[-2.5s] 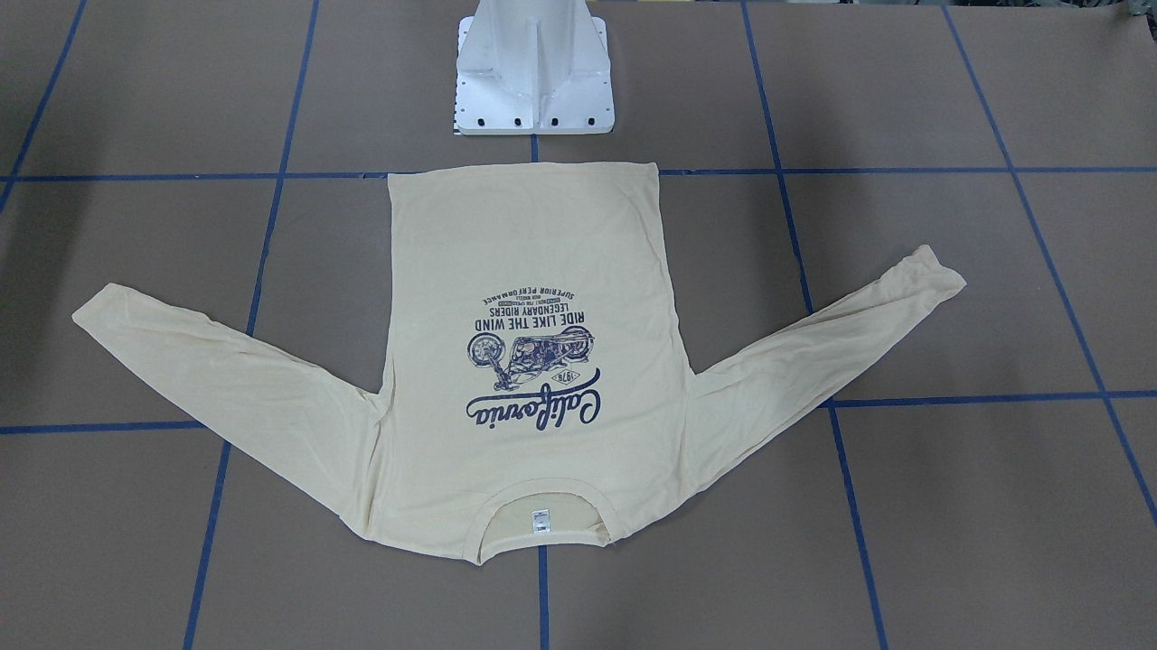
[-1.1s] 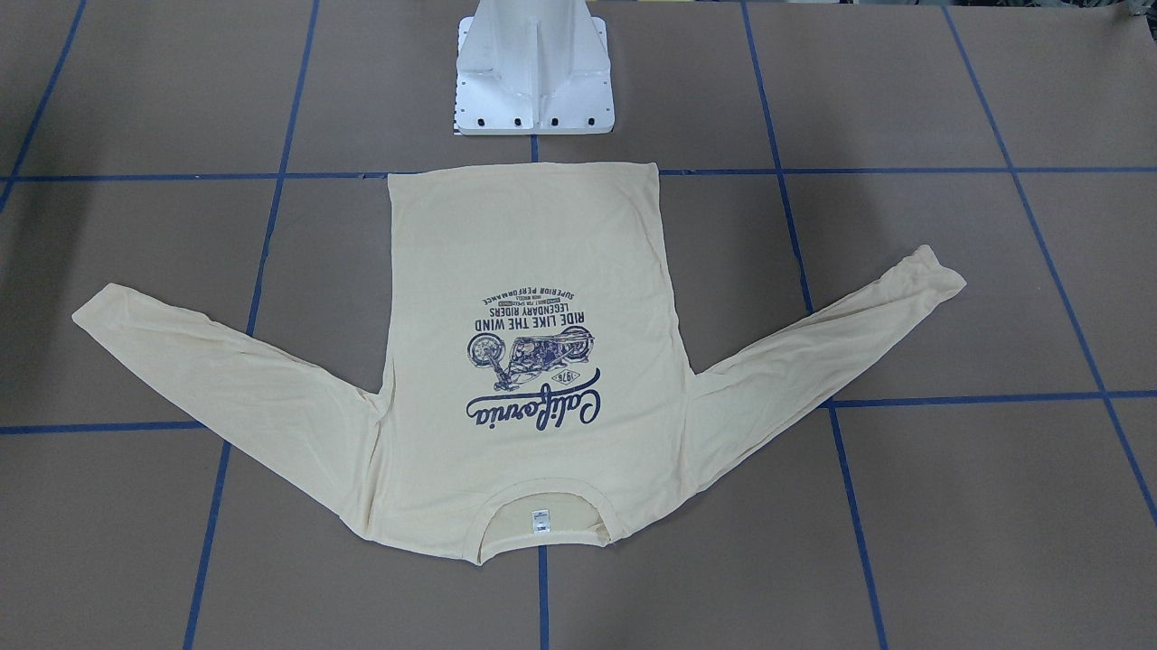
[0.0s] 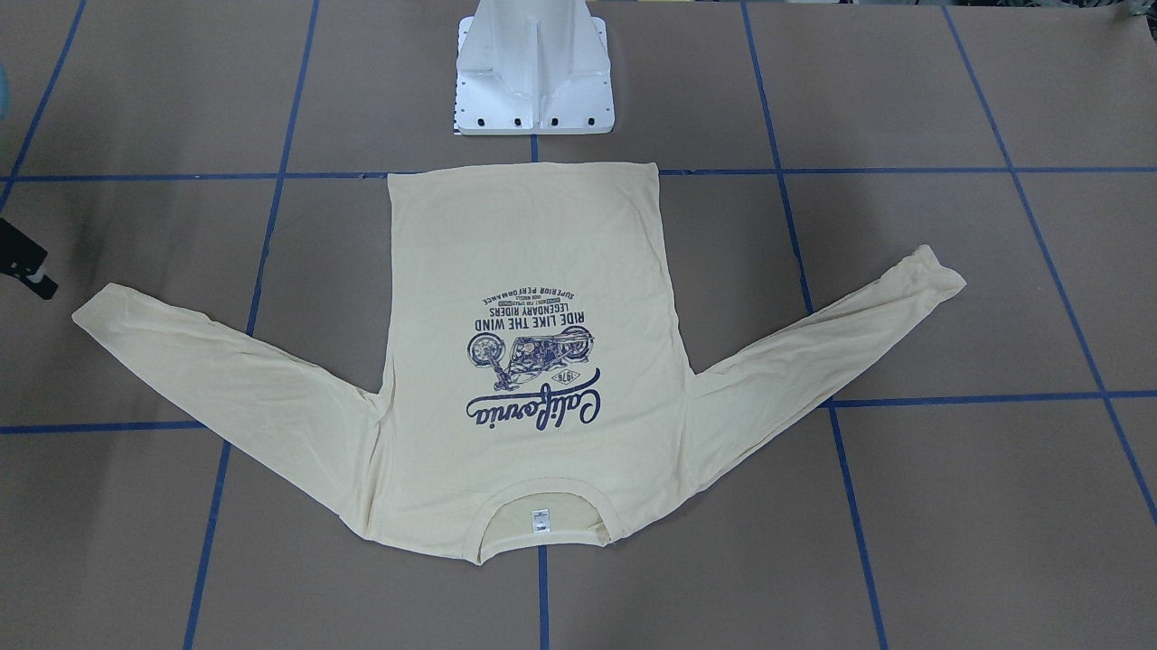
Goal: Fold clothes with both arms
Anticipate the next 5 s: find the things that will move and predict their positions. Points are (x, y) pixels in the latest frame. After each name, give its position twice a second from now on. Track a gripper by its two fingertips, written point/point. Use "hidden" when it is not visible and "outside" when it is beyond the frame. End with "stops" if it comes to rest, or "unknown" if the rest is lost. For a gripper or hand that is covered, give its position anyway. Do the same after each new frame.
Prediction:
cream long-sleeve shirt: (524, 368) (524, 368) (524, 368) (524, 368) (524, 368) (524, 368) (527, 369) (538, 370) (547, 369) (554, 368) (561, 366)
robot's right gripper: (49, 295)/outside (95, 306)/(31, 314) (95, 311)/(42, 318) (106, 312)/(58, 318) (106, 314)/(76, 318) (97, 312)/(96, 312) (130, 290)/(128, 290) (243, 311)/(241, 310) (426, 334)/(424, 334) (631, 360)/(629, 360) (722, 372)/(705, 369)

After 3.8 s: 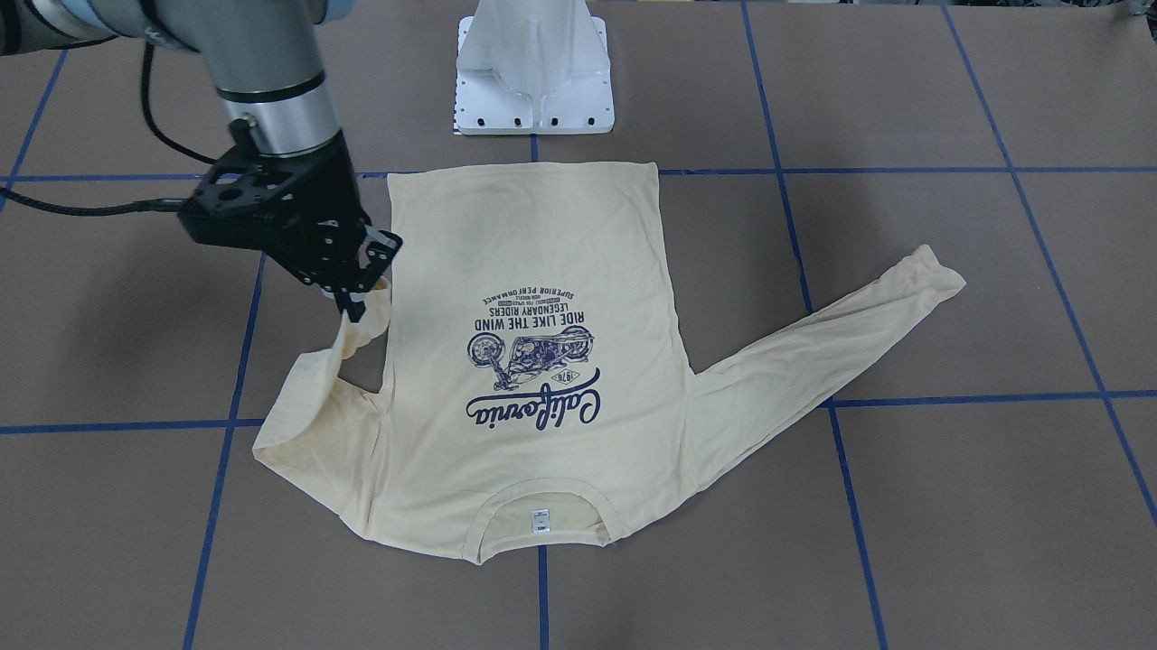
robot's left gripper: outside outside outside outside outside (1154, 299)/(1075, 266) (1057, 281)/(991, 253) (1005, 273)/(943, 250) (957, 263)/(904, 241) (932, 258)/(895, 242) (930, 258)/(897, 244)
robot's right gripper: (353, 318)/(351, 318) (568, 360)/(566, 359) (692, 369)/(688, 368) (763, 365)/(716, 358) (731, 362)/(646, 347) (541, 347)/(454, 338) (303, 330)/(210, 335) (118, 312)/(19, 325) (65, 304)/outside stops

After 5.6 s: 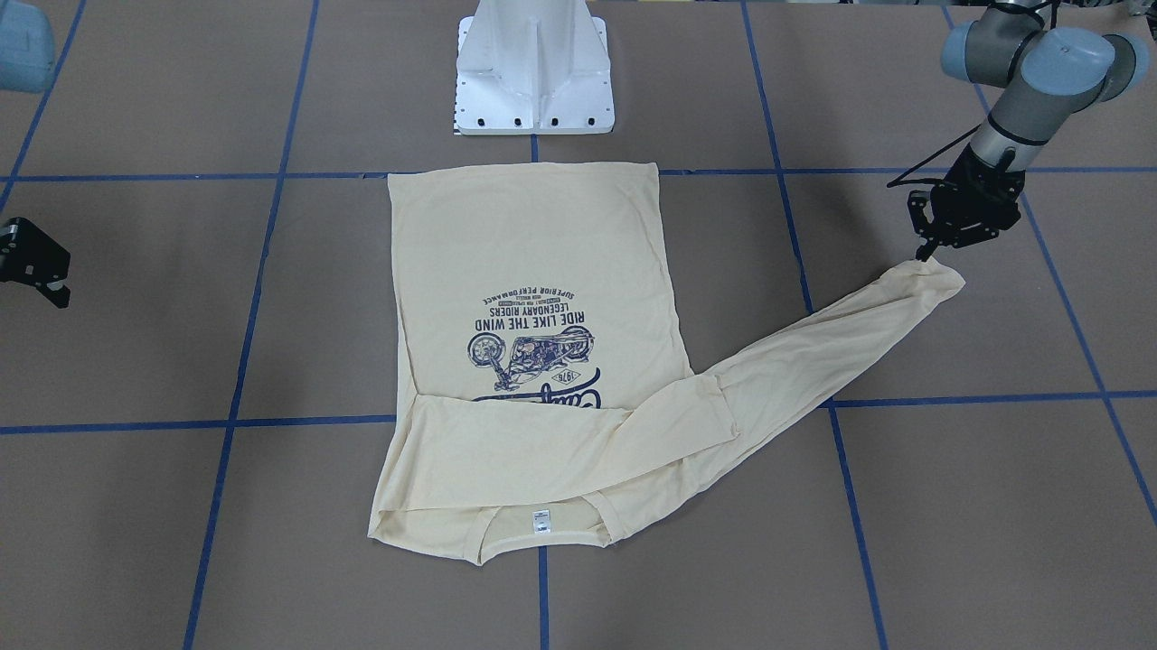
cream long-sleeve shirt: (566, 365) (561, 366) (556, 367) (551, 368) (547, 368) stops
robot's left gripper: (920, 259)/(919, 259) (916, 274)/(915, 274) (865, 292)/(864, 292) (760, 304)/(759, 304) (599, 344)/(598, 344) (434, 358)/(433, 358) (402, 365)/(351, 364) (484, 347)/(409, 329) (627, 302)/(562, 277) (715, 248)/(656, 227) (694, 197)/(639, 183)
robot's right gripper: (63, 301)/outside (64, 301)/outside (65, 301)/outside (65, 302)/outside (66, 303)/outside (67, 303)/outside (67, 303)/outside (112, 306)/(20, 317) (317, 289)/(244, 291) (428, 219)/(366, 220) (450, 196)/(391, 198)

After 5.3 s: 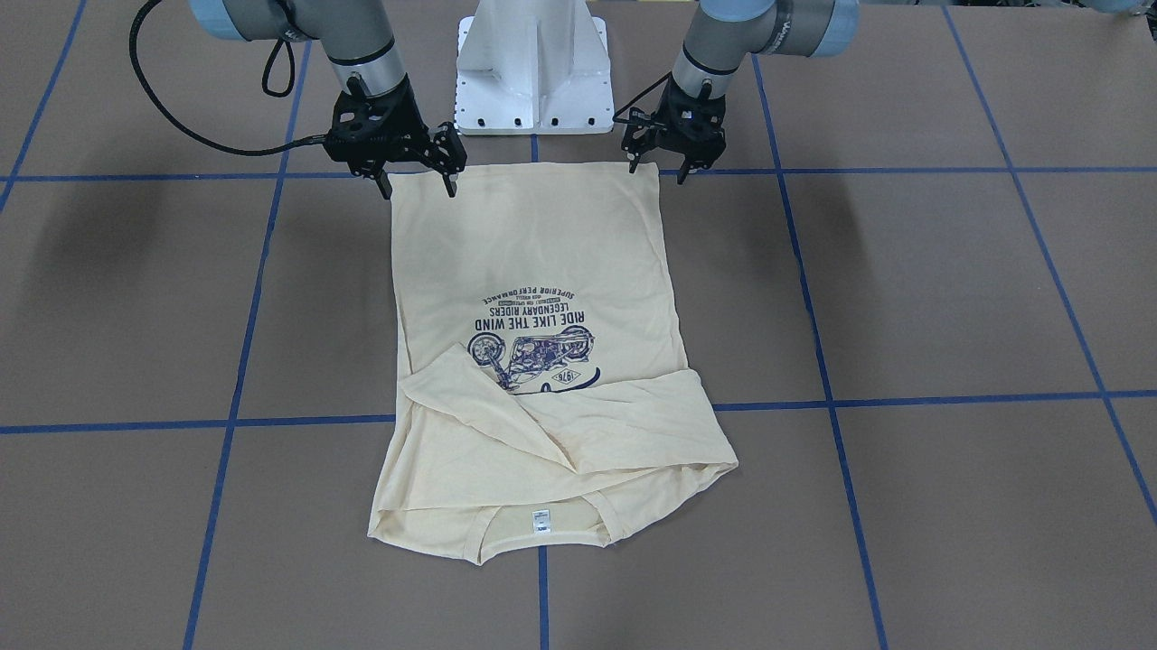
robot's left gripper: (681, 182)/(632, 170) (667, 176)/(635, 170) (663, 173)/(638, 169) (660, 171)/(638, 168) (653, 170)/(646, 169) (647, 167)/(646, 166) stops
robot's right gripper: (451, 195)/(392, 198) (450, 196)/(391, 198) (449, 196)/(390, 198) (449, 196)/(390, 198) (449, 196)/(390, 198) (445, 191)/(387, 192) (431, 185)/(379, 184) (416, 183)/(373, 181) (409, 181)/(380, 180) (408, 182)/(379, 180) (404, 181)/(392, 181)

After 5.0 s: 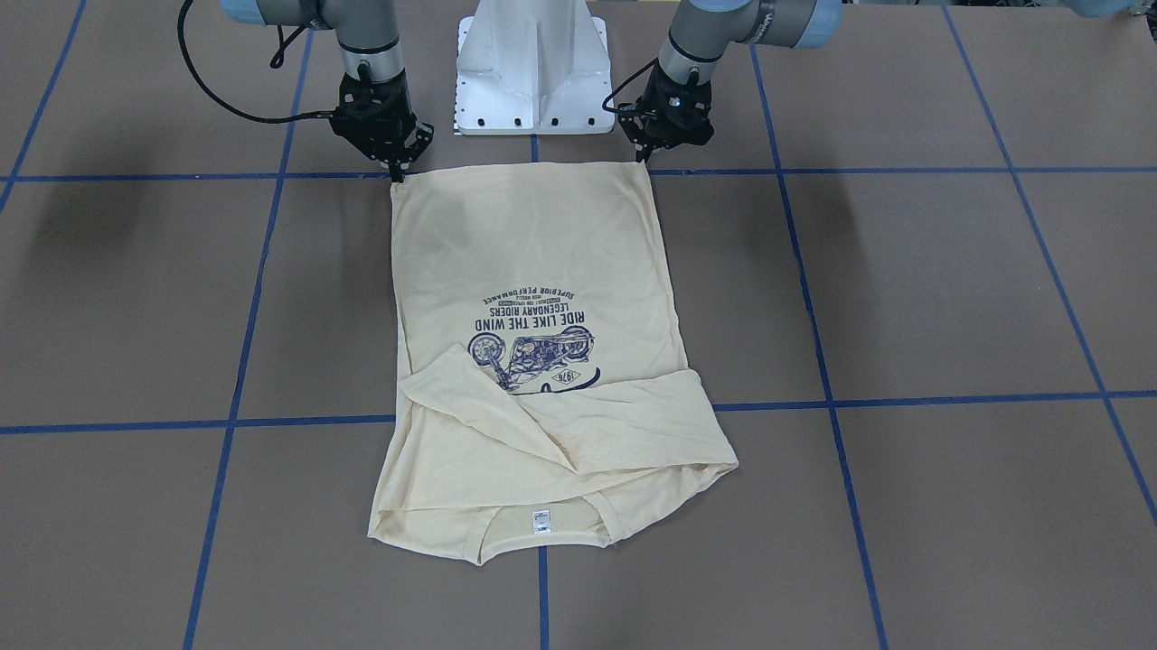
cream long-sleeve shirt: (541, 368) (541, 368) (538, 322) (535, 271) (534, 236) (537, 274) (539, 302) stops
robot's left gripper: (641, 161)/(640, 161) (639, 156)/(638, 156) (631, 111)/(630, 110) (622, 11)/(621, 10) (636, 70)/(634, 69) (667, 191)/(665, 191) (690, 228)/(689, 228) (687, 279)/(685, 279) (697, 318)/(695, 318) (709, 312)/(672, 305) (720, 271)/(662, 257)
robot's right gripper: (403, 181)/(394, 181) (400, 180)/(400, 180) (397, 143)/(397, 143) (401, 3)/(401, 3) (415, 90)/(415, 90) (395, 217)/(395, 217) (383, 276)/(383, 276) (391, 334)/(391, 334) (385, 369)/(385, 369) (390, 375)/(367, 372) (366, 376)/(302, 367)

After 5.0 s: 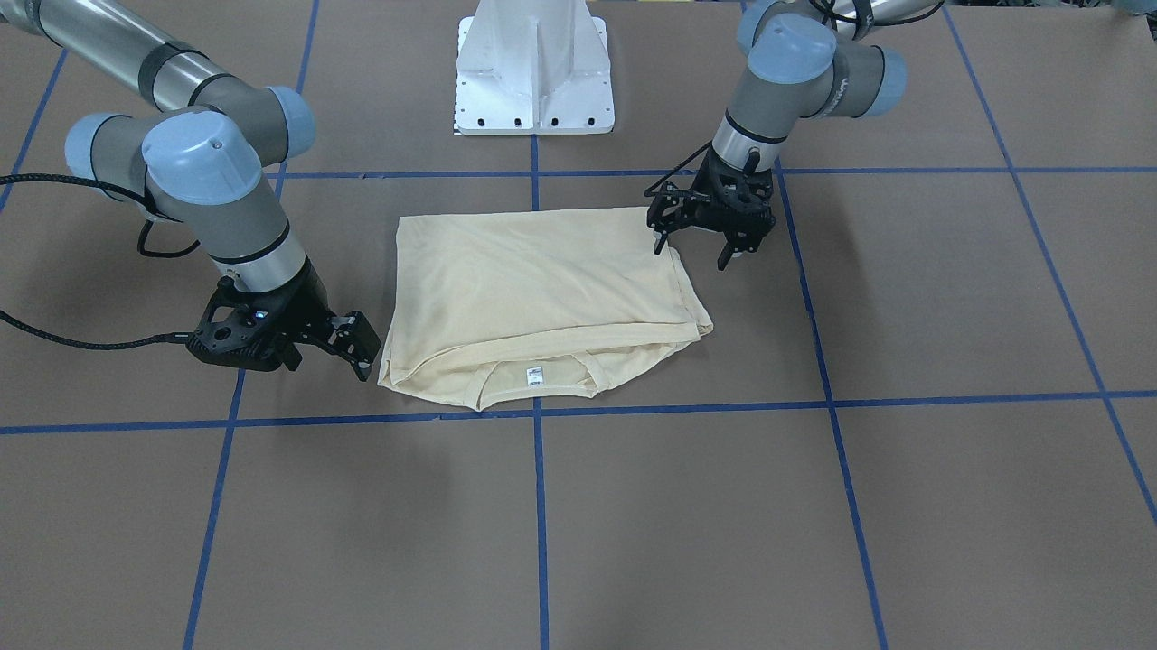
cream long-sleeve shirt: (541, 303) (541, 303) (541, 303) (541, 303) (541, 303) (545, 302) (558, 311) (588, 352) (617, 389) (634, 412) (634, 412)
robot's left gripper: (717, 267)/(659, 252) (682, 233)/(634, 220) (670, 230)/(642, 223) (668, 225)/(641, 218) (663, 220)/(641, 214) (655, 215)/(654, 214) (694, 233)/(693, 233) (722, 361)/(721, 361) (768, 489)/(767, 488) (790, 522)/(772, 518) (817, 483)/(755, 459)
robot's right gripper: (365, 376)/(300, 367) (358, 375)/(293, 367) (358, 375)/(293, 367) (359, 374)/(294, 366) (361, 374)/(296, 366) (362, 373)/(297, 365) (364, 372)/(299, 365) (367, 371)/(302, 364) (367, 372)/(302, 364) (374, 371)/(309, 363) (451, 374)/(387, 365)

